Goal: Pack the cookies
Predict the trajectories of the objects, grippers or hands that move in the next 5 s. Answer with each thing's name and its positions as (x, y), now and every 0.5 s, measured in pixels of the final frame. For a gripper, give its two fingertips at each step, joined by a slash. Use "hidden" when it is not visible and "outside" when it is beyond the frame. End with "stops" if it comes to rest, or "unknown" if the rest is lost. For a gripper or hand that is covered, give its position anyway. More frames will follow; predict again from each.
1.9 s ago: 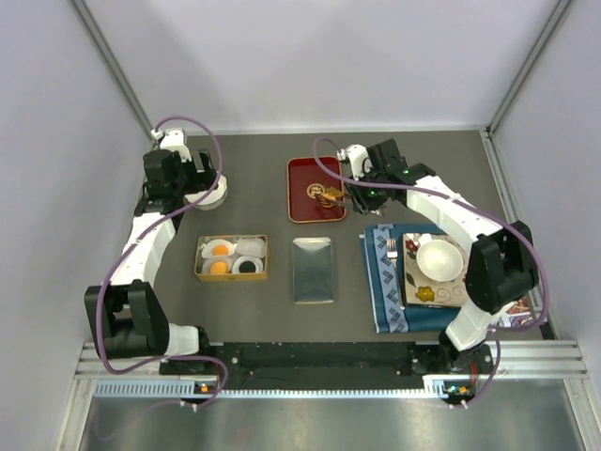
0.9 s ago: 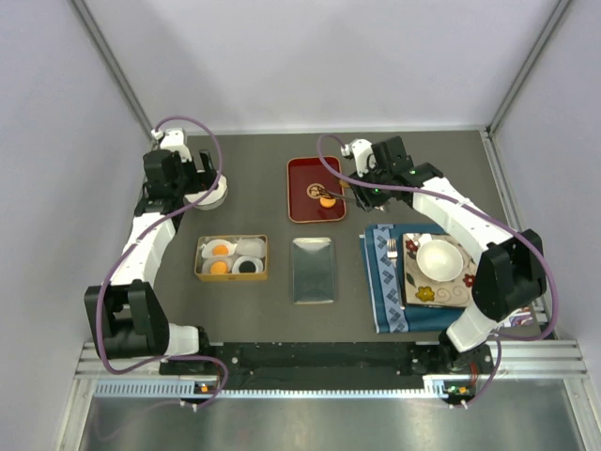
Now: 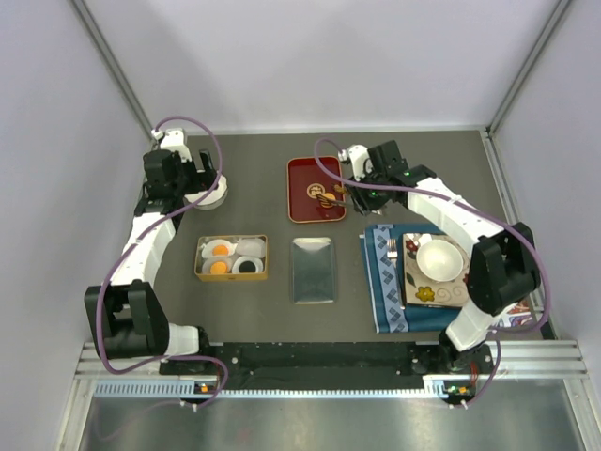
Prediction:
round orange cookie: (328, 200) (328, 200) (328, 200) (329, 198) (314, 205) (287, 220) (260, 235) (255, 242) (254, 244) stops
metal tongs: (352, 200) (352, 206) (351, 208) (351, 204) (337, 209) (311, 222) (286, 235) (278, 239) stops
robot's right gripper: (357, 209)/(367, 201) (357, 214)/(366, 207) (360, 218)/(368, 212) (361, 215)/(367, 210) (349, 206)/(355, 201) (312, 223)/(316, 215) (299, 238)/(303, 230) (294, 243)/(297, 235) stops

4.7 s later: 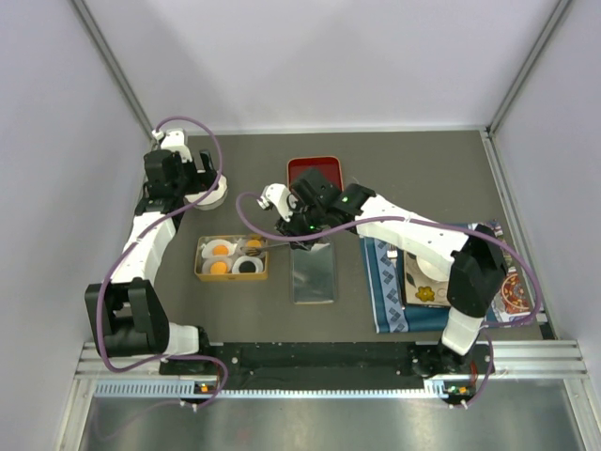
metal tongs: (276, 241) (275, 241) (279, 227) (294, 203) (328, 169) (375, 157) (388, 170) (383, 178) (377, 185) stops
robot's left gripper: (184, 176)/(215, 173) (184, 176)/(215, 173) (184, 176)/(215, 173) (184, 176)/(215, 173) (187, 180)/(218, 178) (192, 183)/(223, 184) (196, 187)/(226, 190) (197, 187)/(227, 191) stops
robot's right gripper: (293, 246)/(297, 236) (292, 244)/(297, 233) (291, 239)/(296, 227) (300, 214)/(307, 203) (333, 178)/(342, 170) (377, 163)/(388, 158) (389, 174)/(400, 171) (382, 186)/(391, 182) (379, 199)/(389, 194) (375, 203)/(394, 194) (376, 184)/(399, 173)

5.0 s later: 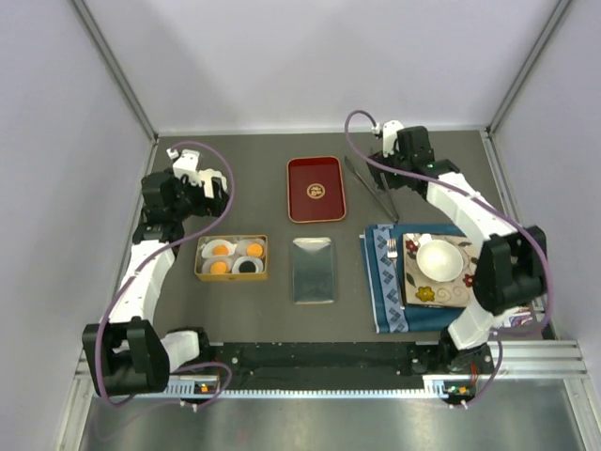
yellow tin lid with silver underside: (313, 271) (313, 271) (313, 271) (313, 271) (317, 272) (327, 271) (318, 249) (313, 238) (312, 234) (311, 230) (312, 207)
robot's left gripper: (198, 189)/(228, 195) (198, 206)/(228, 214) (193, 210)/(225, 219) (193, 211)/(225, 220) (193, 214)/(224, 224) (213, 214)/(240, 229) (256, 211)/(274, 234) (275, 202)/(291, 226) (291, 212)/(297, 222) (296, 219)/(297, 221) (290, 194)/(292, 197)
robot's right gripper: (376, 184)/(398, 173) (334, 240)/(347, 226) (330, 258)/(342, 248) (330, 253)/(337, 247) (329, 246)/(329, 245) (327, 238)/(327, 238) (314, 203)/(314, 203) (314, 206)/(314, 206) (314, 202)/(314, 202) (317, 205)/(324, 197) (349, 187)/(367, 175)

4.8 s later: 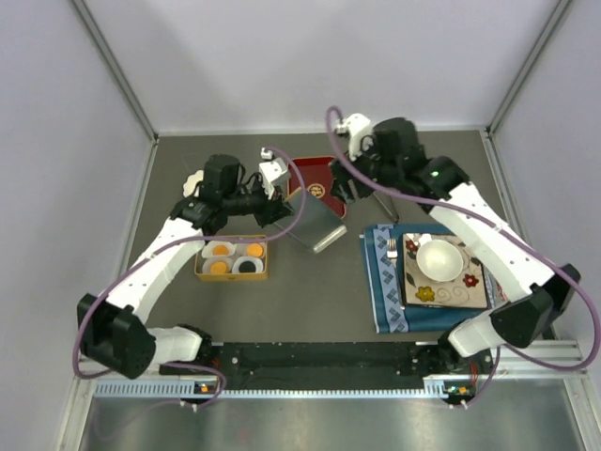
yellow tin lid with silver underside: (310, 220) (316, 186) (317, 186) (316, 186) (315, 180) (321, 164) (325, 166) (328, 191) (317, 194) (304, 193) (302, 195)
robot's left gripper: (293, 209)/(294, 212) (290, 177)/(292, 180) (291, 178)/(293, 180) (289, 179)/(291, 181) (282, 178)/(293, 191) (258, 167)/(275, 181) (254, 163)/(269, 168) (263, 177)/(273, 177) (268, 192)/(280, 191) (277, 197)/(286, 195) (282, 194)/(283, 194)
robot's right gripper: (332, 191)/(350, 176) (348, 203)/(362, 190) (342, 196)/(354, 181) (339, 191)/(343, 185) (340, 189)/(341, 187) (357, 163)/(359, 160) (368, 157)/(370, 154) (359, 189)/(359, 187) (339, 189)/(340, 188) (326, 193)/(327, 192) (325, 199)/(325, 193)

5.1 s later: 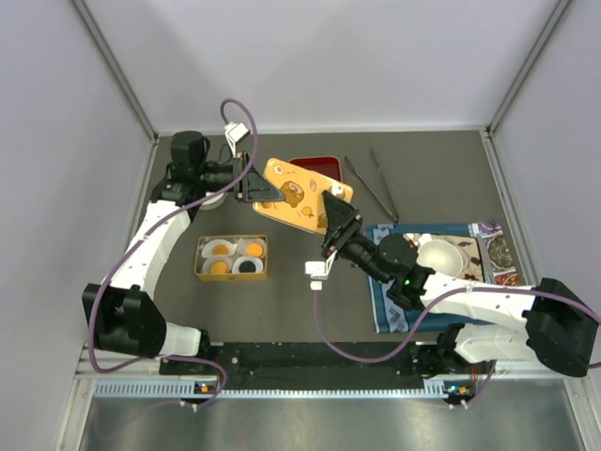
yellow tin lid with silver underside: (302, 195) (280, 195) (258, 209) (237, 220) (218, 231) (215, 239) (217, 240) (228, 233) (237, 241) stops
robot's left gripper: (284, 196)/(285, 196) (260, 193)/(260, 191) (239, 207)/(241, 205) (222, 222)/(223, 220) (202, 233)/(203, 231) (200, 242)/(200, 241) (202, 243)/(202, 241) (215, 235)/(215, 234) (224, 241)/(224, 240) stops
robot's right gripper: (324, 201)/(324, 192) (329, 196)/(330, 176) (329, 170)/(343, 138) (330, 180)/(347, 157) (310, 209)/(325, 192) (296, 220)/(309, 206) (282, 231)/(295, 216) (283, 229)/(296, 214) (282, 229)/(296, 214) (281, 231)/(294, 215) (280, 234)/(293, 218)

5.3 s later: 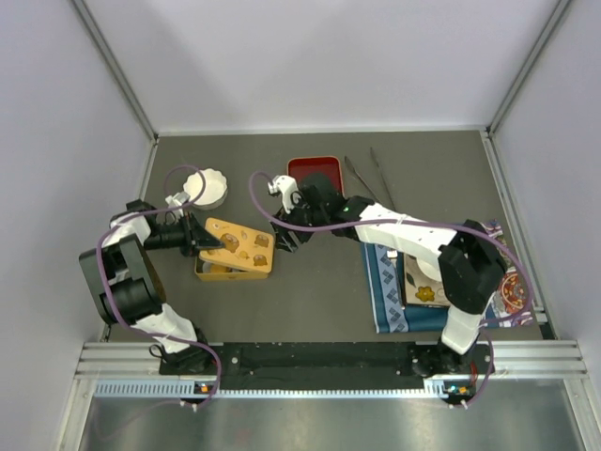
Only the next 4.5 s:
robot's left gripper: (223, 246)/(224, 244) (222, 246)/(223, 244) (221, 246)/(223, 244) (221, 246)/(222, 245) (221, 246)/(223, 245) (221, 246)/(222, 245) (219, 247)/(221, 244) (215, 250)/(220, 246) (211, 252)/(219, 247) (206, 253)/(217, 246)
robot's right gripper: (276, 245)/(288, 229) (263, 246)/(275, 229) (260, 251)/(274, 239) (261, 253)/(277, 245) (258, 255)/(273, 251) (256, 256)/(271, 253) (255, 255)/(270, 251) (253, 253)/(267, 249) stops

